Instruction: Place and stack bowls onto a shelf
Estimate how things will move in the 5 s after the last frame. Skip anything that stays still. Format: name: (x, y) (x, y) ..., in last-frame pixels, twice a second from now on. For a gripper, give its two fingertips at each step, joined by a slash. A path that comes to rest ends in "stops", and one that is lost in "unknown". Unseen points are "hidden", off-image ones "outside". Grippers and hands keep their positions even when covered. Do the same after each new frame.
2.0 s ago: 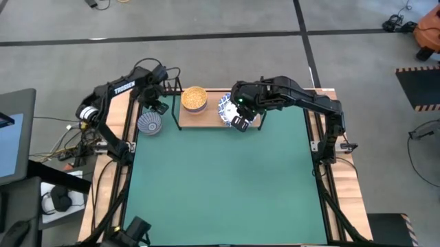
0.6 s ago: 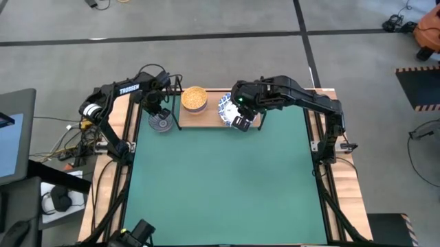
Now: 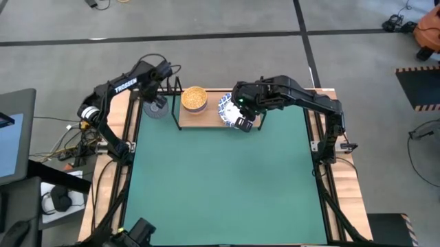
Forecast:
blue striped bowl: (156, 107) (162, 74) (189, 87) (194, 94) stops
robot's left gripper: (146, 101)/(146, 101) (150, 68)/(150, 68) (186, 78)/(186, 78) (186, 90)/(187, 90) (183, 86)/(186, 88) (192, 80)/(196, 82) (205, 92)/(208, 95) (204, 87)/(207, 90) (202, 97)/(205, 100) (204, 97)/(206, 100) (204, 107)/(206, 110)

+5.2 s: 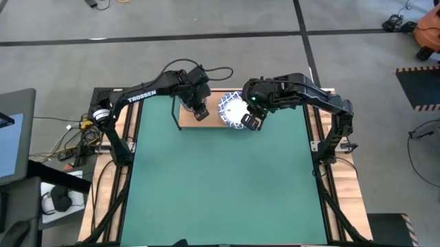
robot's left gripper: (202, 107)/(204, 111) (204, 93)/(205, 97) (203, 93)/(204, 94) (186, 95)/(186, 95) (195, 100)/(195, 100) (203, 113)/(203, 113) (202, 119)/(202, 119) (182, 124)/(182, 124) (171, 136)/(171, 136) (169, 140)/(169, 140) (172, 143)/(172, 143)
robot's right gripper: (248, 108)/(250, 106) (238, 104)/(239, 102) (218, 114)/(219, 112) (213, 114)/(213, 112) (229, 105)/(229, 103) (243, 109)/(242, 107) (261, 108)/(260, 106) (267, 110)/(267, 109) (281, 129)/(281, 129) (288, 136)/(288, 136) (281, 145)/(281, 145)

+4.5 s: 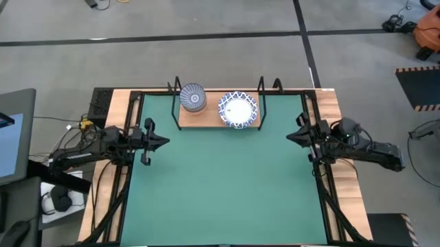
robot's right gripper: (288, 136)/(288, 136) (281, 145)/(281, 145) (279, 153)/(279, 153) (279, 157)/(279, 156) stops

